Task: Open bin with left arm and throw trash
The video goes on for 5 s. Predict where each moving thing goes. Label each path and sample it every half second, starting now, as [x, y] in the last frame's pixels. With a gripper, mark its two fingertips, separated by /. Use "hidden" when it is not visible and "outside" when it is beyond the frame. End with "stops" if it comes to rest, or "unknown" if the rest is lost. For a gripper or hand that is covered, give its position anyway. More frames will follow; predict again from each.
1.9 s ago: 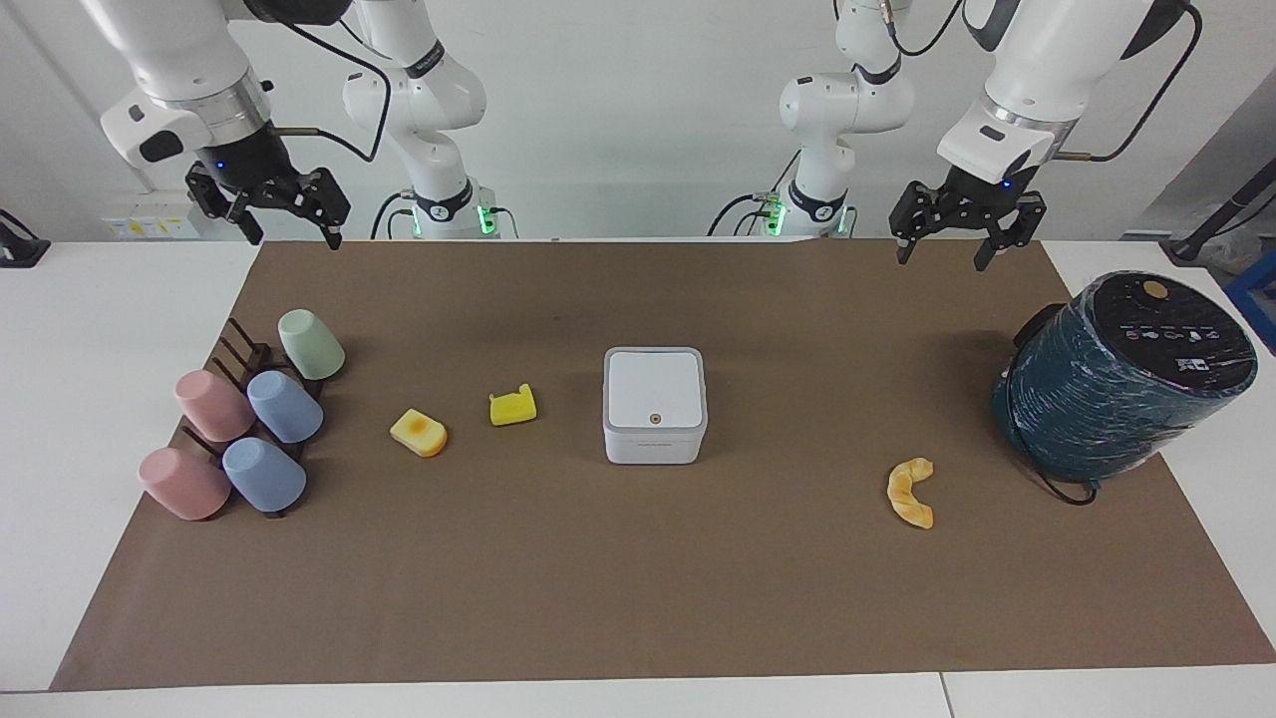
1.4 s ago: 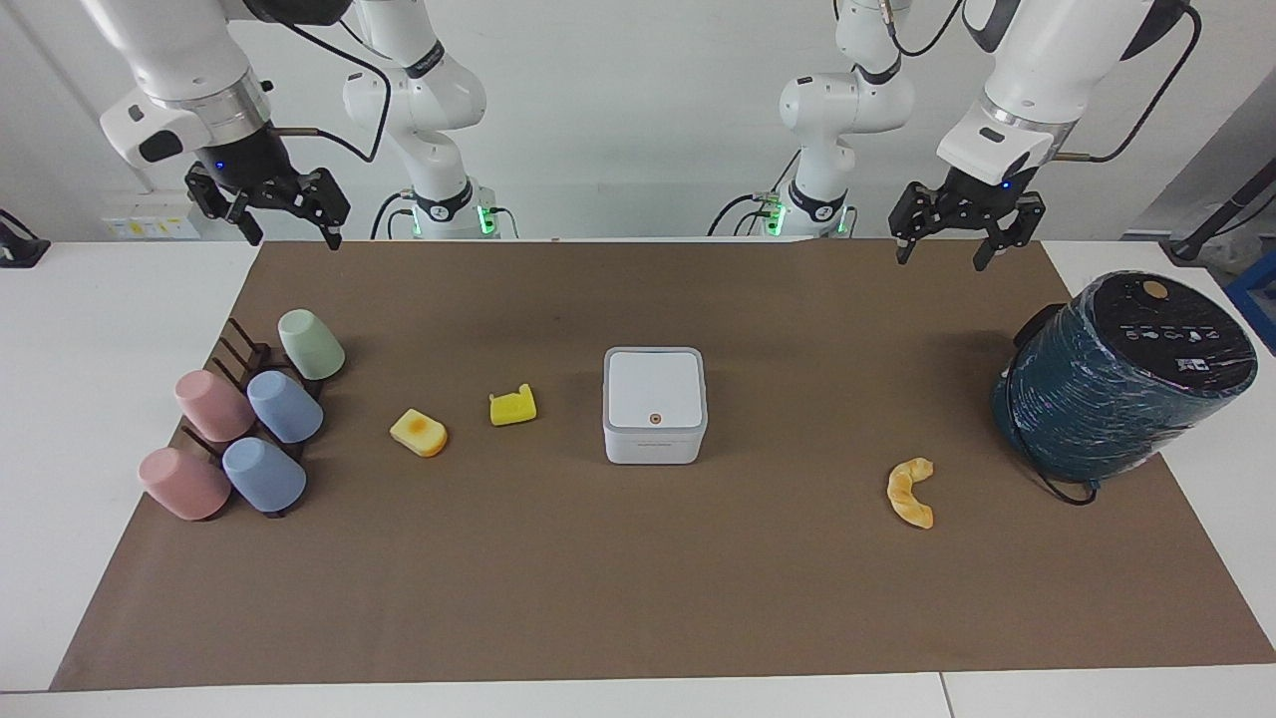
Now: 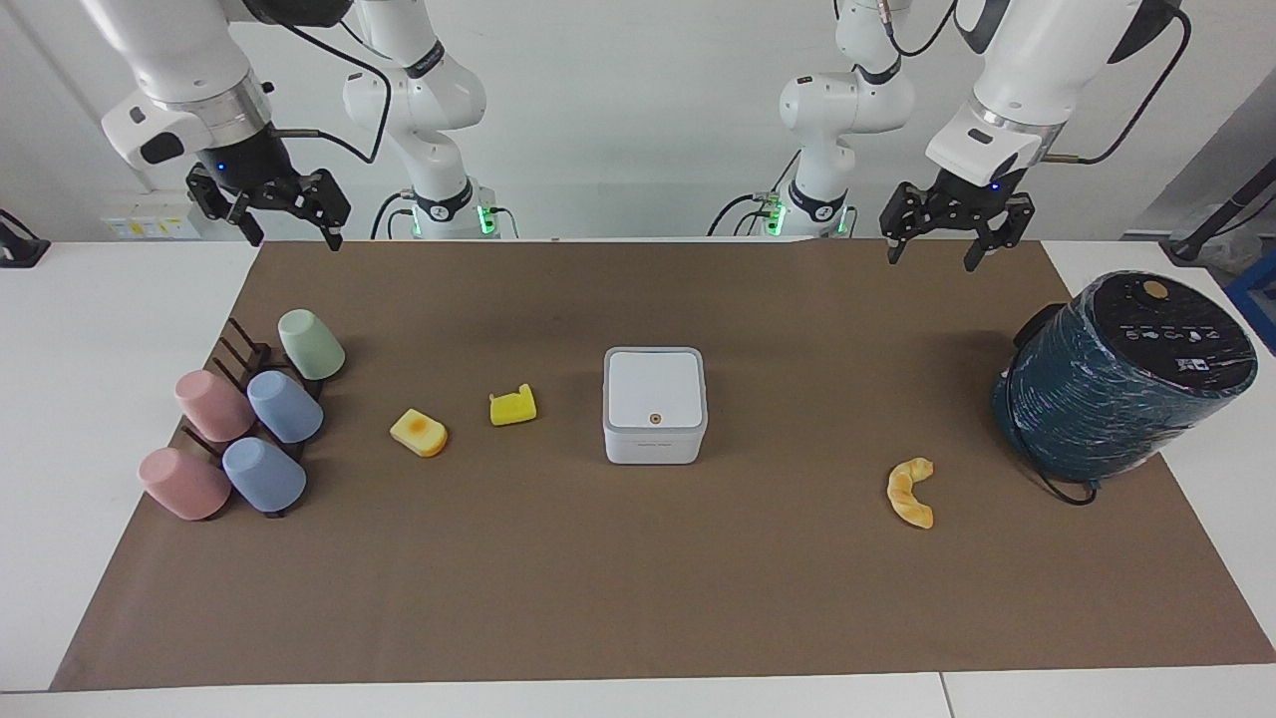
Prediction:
robot's left gripper: [894, 259]/[965, 264] [801, 267]/[861, 271] [738, 299]/[754, 300] [695, 357]/[703, 357] [685, 380]/[693, 381] [679, 393]/[679, 393] [663, 407]/[664, 407] [660, 415]/[661, 415] [658, 416]/[659, 416] [658, 417]/[658, 417] [661, 399]/[662, 399]
robot's right gripper: [261, 241]/[334, 245] [261, 241]/[334, 245] [261, 241]/[334, 246] [264, 257]/[337, 261] [276, 308]/[347, 311] [324, 362]/[393, 361] [350, 414]/[416, 403] [367, 435]/[429, 416] [394, 452]/[444, 420] [400, 457]/[445, 425] [422, 445]/[438, 436]

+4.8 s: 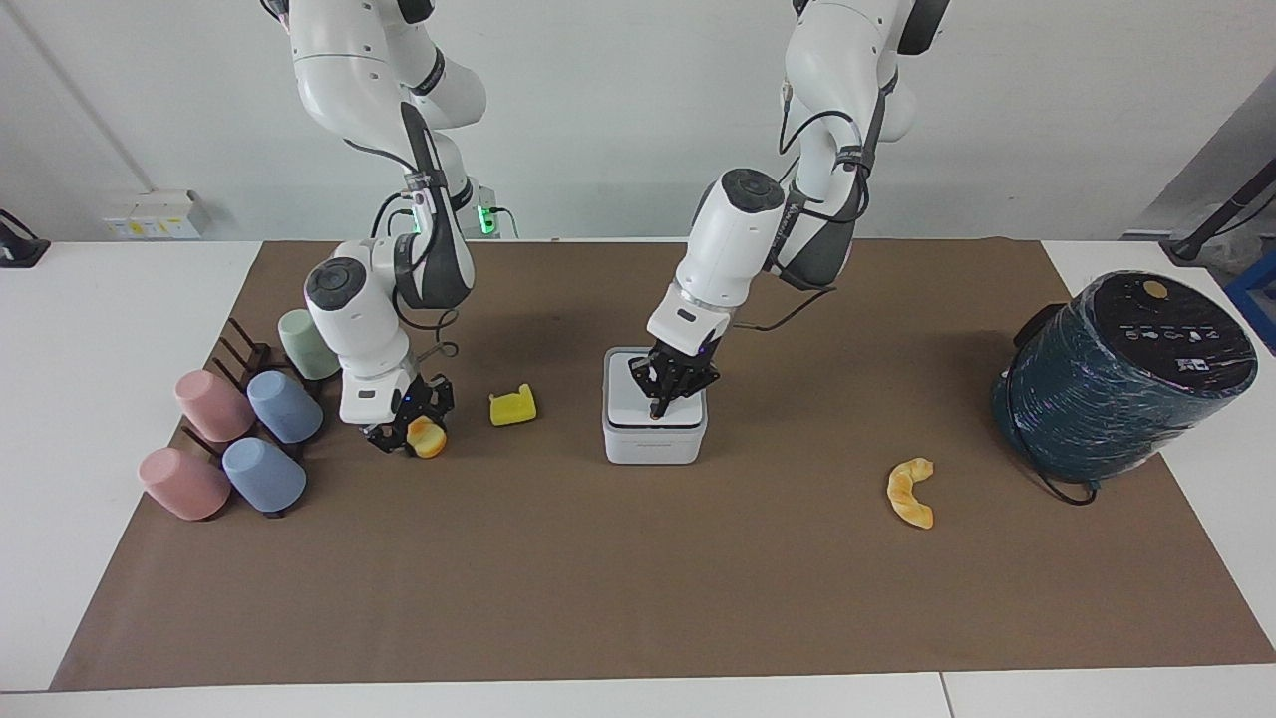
pale yellow food chunk: [423, 435] [427, 429] [443, 398] [538, 384] [615, 386] [639, 390] [630, 396] [638, 407] stops
curved orange peel: [909, 493] [909, 493] [909, 493] [909, 493] [909, 493] [909, 493] [909, 493] [909, 493] [908, 495] [897, 497] [792, 445]
robot's left gripper: [656, 413]/[657, 413] [700, 379]/[700, 379] [799, 400]/[807, 399] [860, 437]/[913, 434] [886, 461]/[941, 461] [885, 490]/[937, 493] [894, 498]/[943, 502] [883, 494]/[924, 498] [895, 497]/[906, 498] [882, 495]/[887, 495] [778, 428]/[782, 428]
robot's right gripper: [411, 453]/[441, 432] [425, 432]/[432, 429] [442, 399]/[449, 397] [539, 380]/[545, 379] [620, 388]/[627, 387] [641, 392]/[648, 391] [627, 396]/[661, 391] [625, 386]/[685, 376] [624, 385]/[685, 376] [499, 404]/[566, 400] [446, 417]/[503, 399]

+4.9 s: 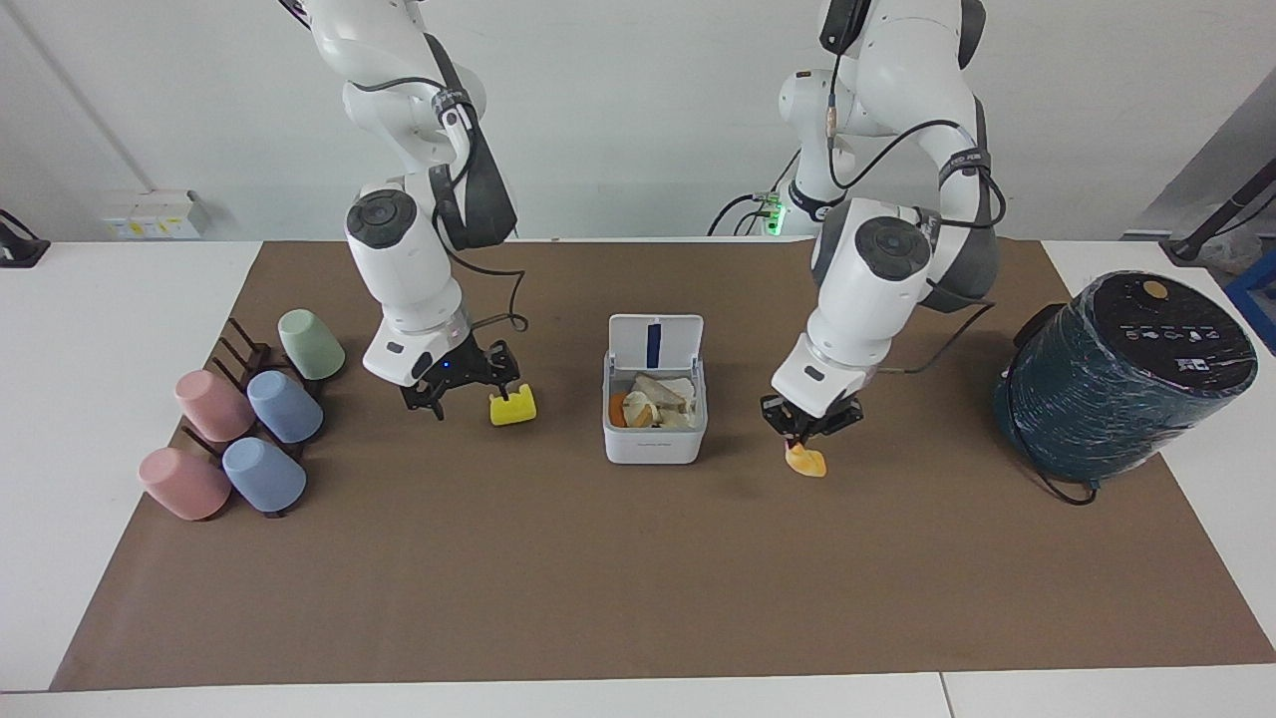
yellow sponge piece: [512, 405] [512, 405] [512, 405] [512, 407] [516, 397] [554, 386] [633, 367] [650, 376] [646, 386] [648, 393] [639, 394]
curved orange peel: [805, 453] [699, 392] [673, 389] [660, 397] [660, 399] [660, 399] stops
robot's left gripper: [789, 440]/[792, 440] [685, 383]/[690, 382] [658, 380]/[666, 380] [633, 375]/[678, 372] [720, 375]/[765, 368] [877, 343]/[926, 341] [939, 300]/[993, 303] [925, 280]/[979, 283] [918, 280]/[988, 284] [922, 288]/[994, 291] [922, 289]/[994, 293]
robot's right gripper: [444, 416]/[503, 398] [467, 421]/[519, 401] [485, 422]/[512, 411] [501, 418]/[502, 418] [504, 405]/[505, 405] [532, 393]/[533, 393] [625, 372]/[626, 372] [635, 383]/[636, 383] [632, 394]/[633, 394] [625, 401]/[640, 398] [605, 393]/[664, 380]

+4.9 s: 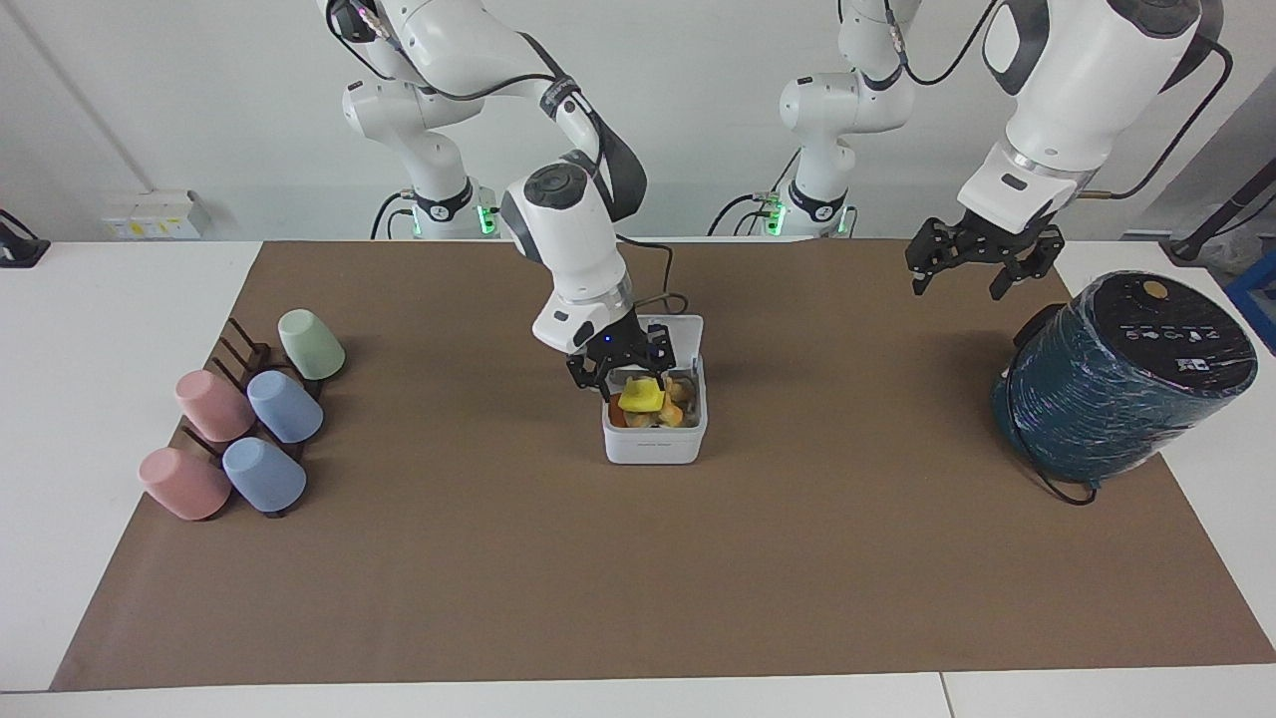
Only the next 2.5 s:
robot's right gripper: [611, 399]/[659, 389] [584, 378]/[648, 364] [427, 362]/[499, 363] [319, 307]/[393, 312] [237, 253]/[313, 261] [247, 257]/[323, 263]

